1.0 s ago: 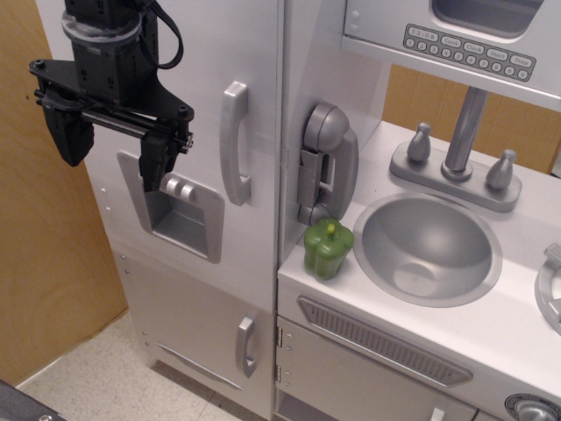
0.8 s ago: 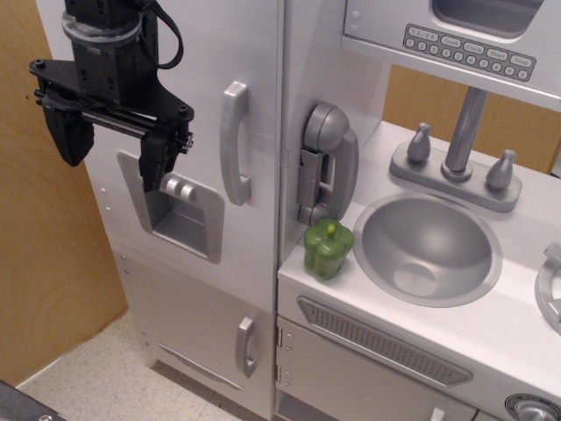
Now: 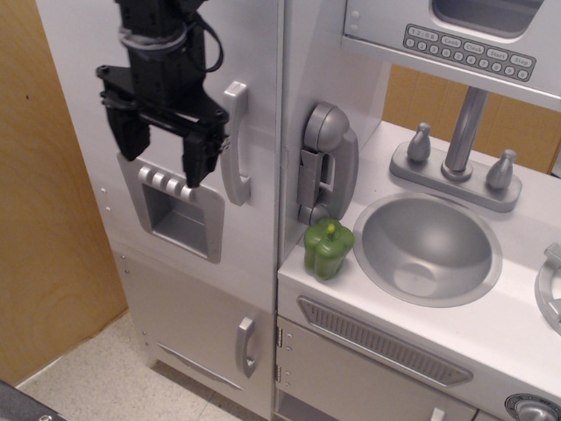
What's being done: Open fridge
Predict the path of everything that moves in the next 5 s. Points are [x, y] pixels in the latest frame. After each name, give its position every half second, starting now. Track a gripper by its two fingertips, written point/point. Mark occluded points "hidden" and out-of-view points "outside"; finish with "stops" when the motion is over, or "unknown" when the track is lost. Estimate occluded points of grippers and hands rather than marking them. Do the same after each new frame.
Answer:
silver fridge door with ice dispenser: [175, 136] [175, 136] [176, 136] [173, 138] [169, 141] [165, 145] [154, 153] [154, 153] [154, 153] [136, 158] [100, 168]
black two-finger gripper: [131, 160]/[192, 188] [172, 132]/[231, 155] [185, 124]/[242, 146] [189, 137]/[233, 154] [192, 149]/[223, 162] [187, 162]/[210, 173] [146, 175]/[180, 194] [202, 206]/[266, 242] [302, 182]/[364, 214] [235, 167]/[296, 197] [148, 166]/[209, 194]

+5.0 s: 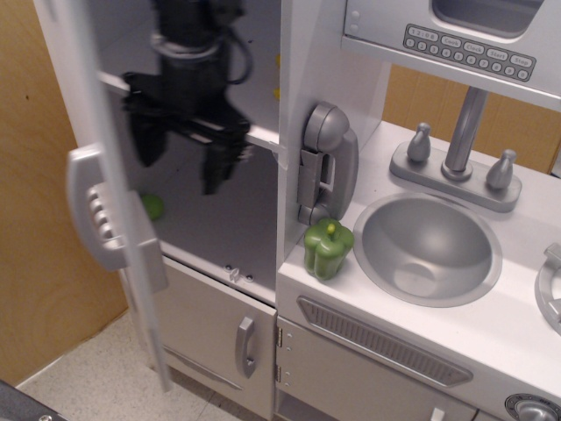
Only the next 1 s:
silver fridge door with ice dispenser: [100, 168] [55, 178] [31, 171]
black two-finger gripper: [148, 166]/[209, 194] [63, 164]/[116, 196] [0, 156]/[30, 187]

